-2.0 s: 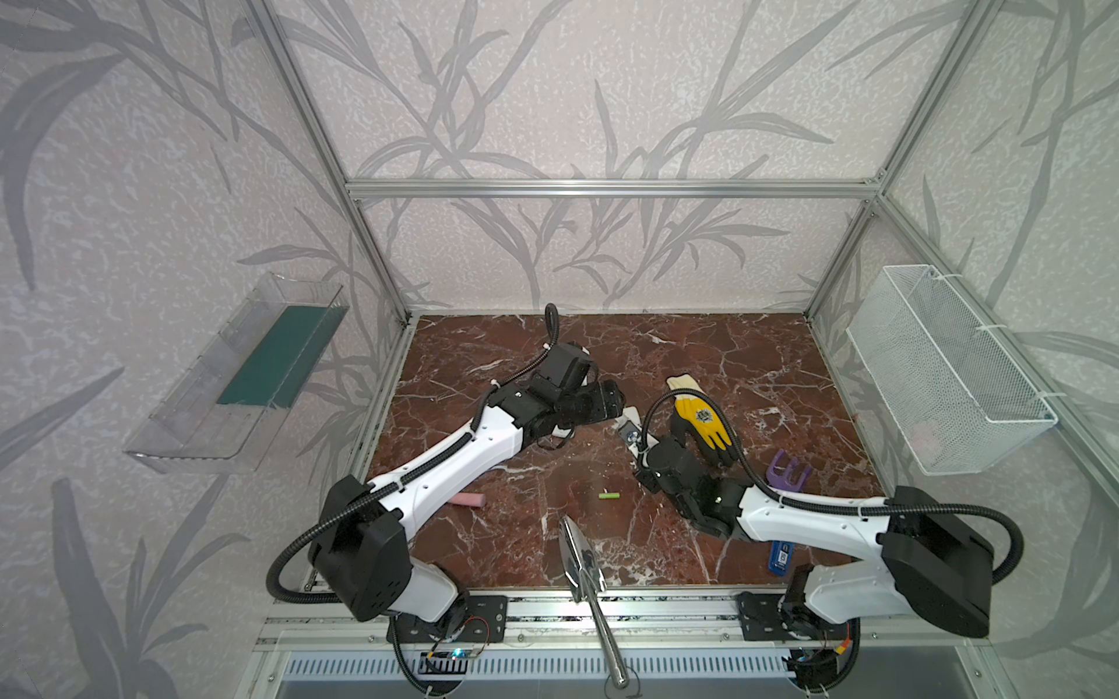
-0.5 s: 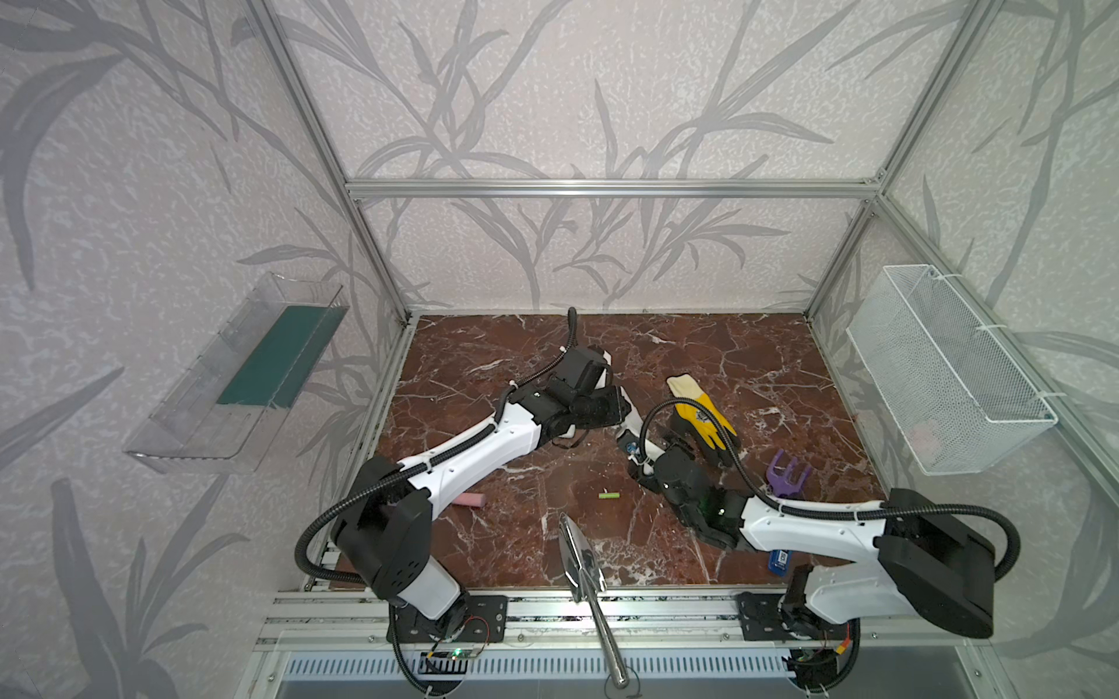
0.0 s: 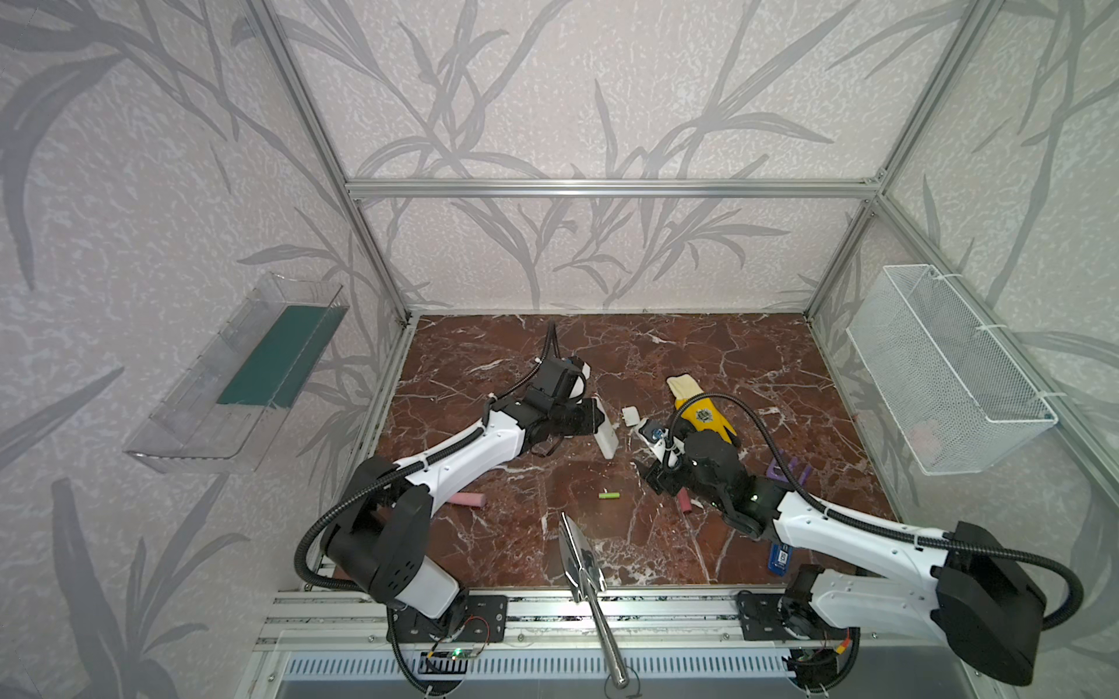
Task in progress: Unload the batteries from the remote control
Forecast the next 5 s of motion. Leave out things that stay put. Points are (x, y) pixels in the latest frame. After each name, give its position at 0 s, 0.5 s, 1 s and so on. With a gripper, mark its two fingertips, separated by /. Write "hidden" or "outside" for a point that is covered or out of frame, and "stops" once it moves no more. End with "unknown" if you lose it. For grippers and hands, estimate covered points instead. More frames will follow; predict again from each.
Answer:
white remote control: (601, 428) (614, 432) (615, 412) (624, 393) stops
white battery cover: (608, 447) (622, 453) (631, 426) (645, 404) (649, 402) stops
robot's left gripper: (598, 418)/(604, 417) (607, 420)/(612, 420) (606, 404)/(610, 403) (612, 388)/(615, 386) stops
robot's right gripper: (634, 460)/(659, 429) (623, 452)/(647, 429) (645, 423)/(664, 421) (644, 410)/(656, 413) (645, 400)/(652, 403) (646, 393)/(652, 395) (649, 387)/(652, 389) (650, 388)/(653, 390) (648, 390)/(650, 391) (653, 393)/(655, 394) (656, 397)/(657, 398)

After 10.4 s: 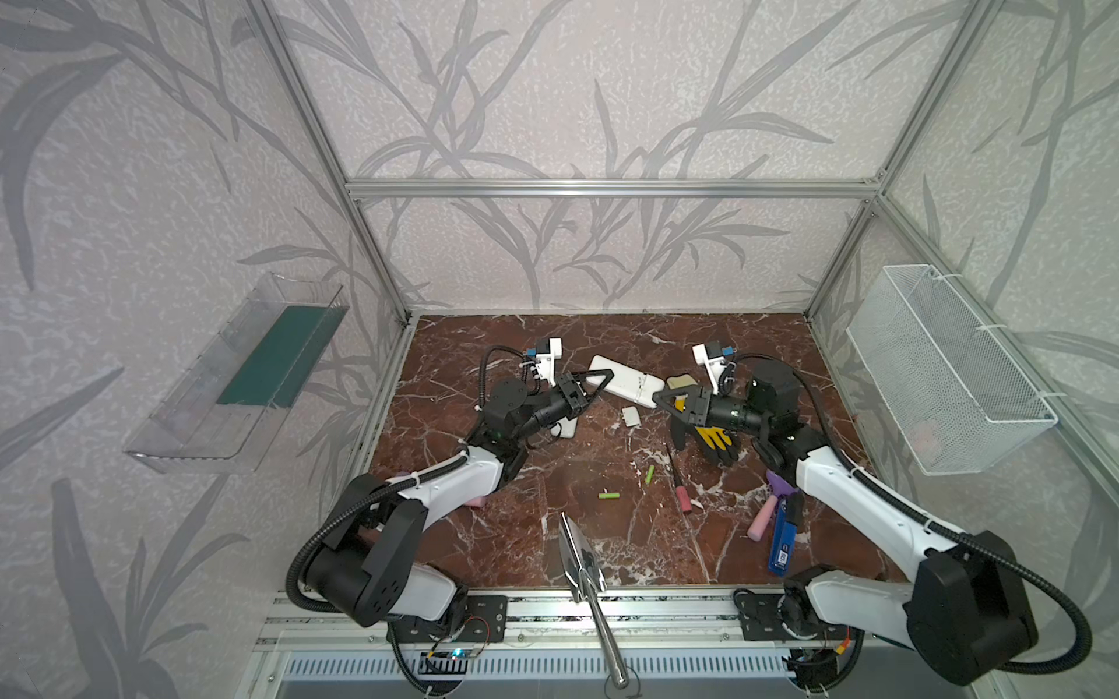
white remote control: (626, 383) (624, 381) (622, 382) (621, 386) (622, 395) (612, 407) (601, 425) (594, 439) stops
white battery cover: (652, 393) (652, 390) (653, 392) (653, 394) (649, 390) (654, 398) (664, 428) (656, 437) (651, 437) (649, 437) hidden
robot's left gripper: (610, 375)/(612, 373) (609, 374)/(610, 372) (608, 375)/(609, 373) (609, 379)/(611, 376) (611, 384)/(613, 382) (601, 400)/(604, 397) (591, 417)/(595, 415) (586, 431)/(589, 429) stops
robot's right gripper: (652, 397)/(655, 398) (651, 395)/(653, 395) (649, 392)/(649, 392) (645, 392)/(645, 392) (643, 390)/(643, 390) (651, 399)/(651, 399) (657, 434)/(658, 434) (649, 441)/(650, 441) (644, 437)/(649, 438) (624, 441)/(638, 430) (595, 446)/(611, 416)

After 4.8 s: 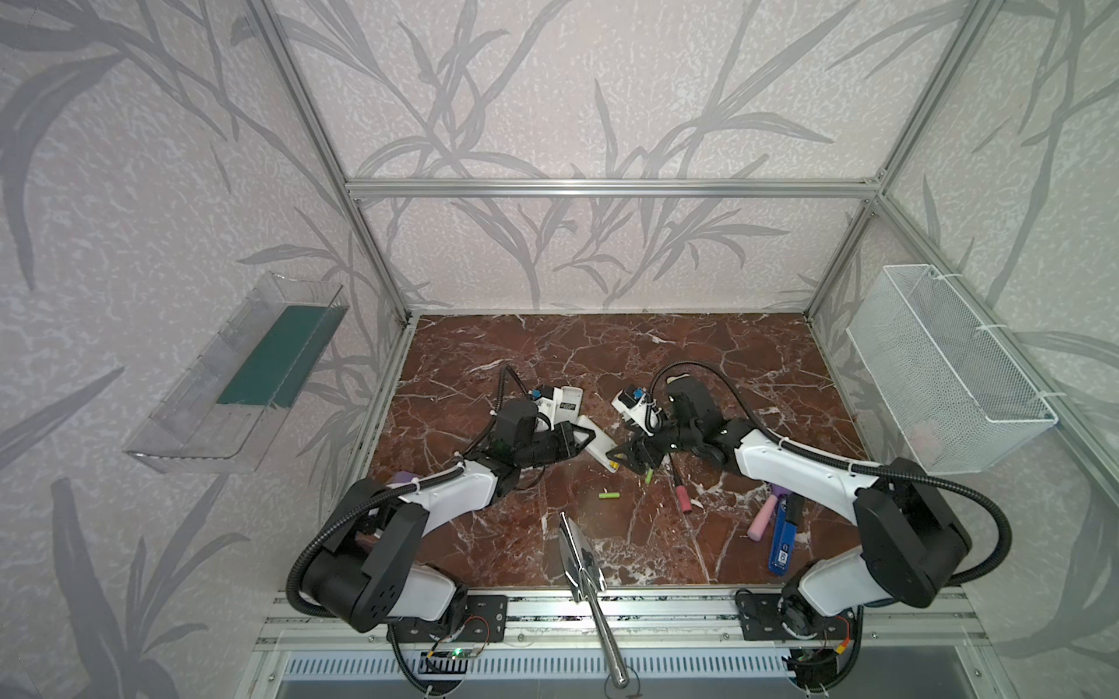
white remote control: (596, 444) (596, 444) (596, 443) (598, 441) (603, 448) (605, 462) stops
robot's left gripper: (589, 435)/(593, 434) (592, 433)/(596, 431) (592, 431)/(596, 430) (585, 432)/(598, 427) (537, 428)/(566, 413) (522, 433)/(553, 417) (522, 439)/(553, 424) (521, 440)/(552, 424) (523, 443)/(554, 427) (529, 443)/(562, 428) (566, 437)/(597, 427)
robot's right gripper: (607, 455)/(623, 428) (587, 454)/(602, 423) (591, 448)/(600, 428) (594, 452)/(601, 431) (598, 457)/(600, 434) (602, 476)/(600, 454) (603, 482)/(598, 458) (604, 485)/(598, 455) (605, 462)/(615, 431) (664, 469)/(692, 456) (678, 500)/(700, 495)

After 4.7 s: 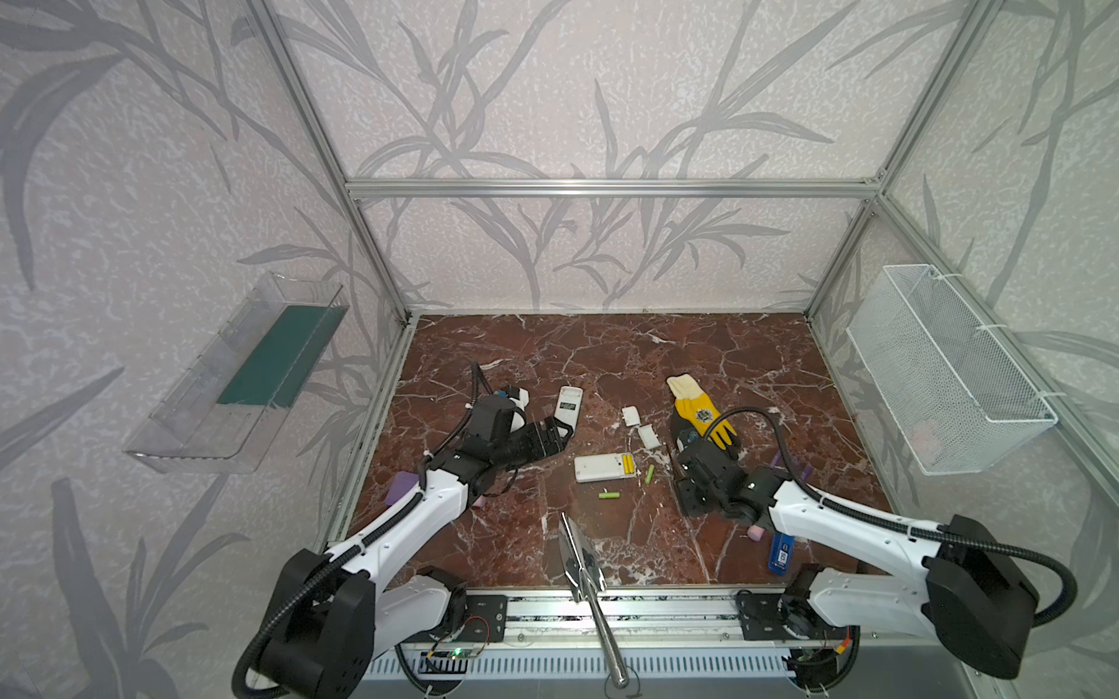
red-handled screwdriver: (678, 481) (675, 481) (677, 481) (673, 477) (655, 466) (642, 458) (640, 458) (632, 468) (625, 463) stops
robot's left gripper: (540, 443)/(571, 430) (574, 437)/(604, 426) (579, 434)/(608, 424) (587, 429)/(611, 420) (609, 420)/(625, 412) (619, 423)/(628, 418) (625, 417)/(626, 416) (618, 423)/(619, 422) (607, 423)/(608, 423) stops
robot's right gripper: (677, 490)/(704, 481) (674, 496)/(693, 492) (679, 496)/(688, 495) (672, 485)/(680, 482) (652, 486)/(658, 482) (645, 478)/(651, 474) (641, 478)/(647, 475) (637, 477)/(650, 469) (633, 487)/(648, 466) (634, 490)/(648, 471) (628, 484)/(639, 470)

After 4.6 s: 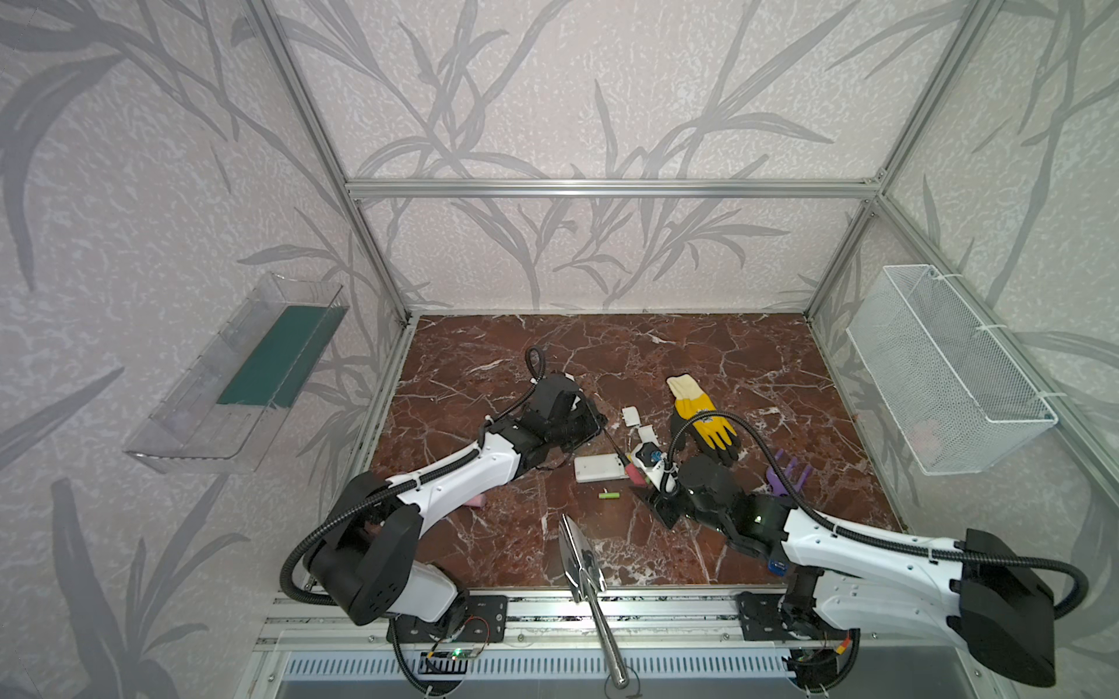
red-handled screwdriver: (622, 458) (624, 456) (626, 454) (625, 454) (632, 457) (649, 463) (662, 475) (658, 481) stops
robot's left gripper: (605, 419)/(605, 418) (605, 419)/(606, 418) (607, 417)/(608, 417) (592, 421)/(611, 405) (561, 412)/(596, 399) (556, 403)/(591, 429) (574, 438)/(587, 479) (582, 453)/(587, 489) (582, 454)/(586, 485) (588, 460)/(590, 484) (588, 462)/(590, 482)
robot's right gripper: (630, 488)/(644, 470) (627, 482)/(638, 469) (631, 475)/(639, 466) (636, 477)/(643, 469) (645, 486)/(652, 479) (662, 485)/(670, 479) (673, 499)/(681, 494) (668, 501)/(677, 496) stops

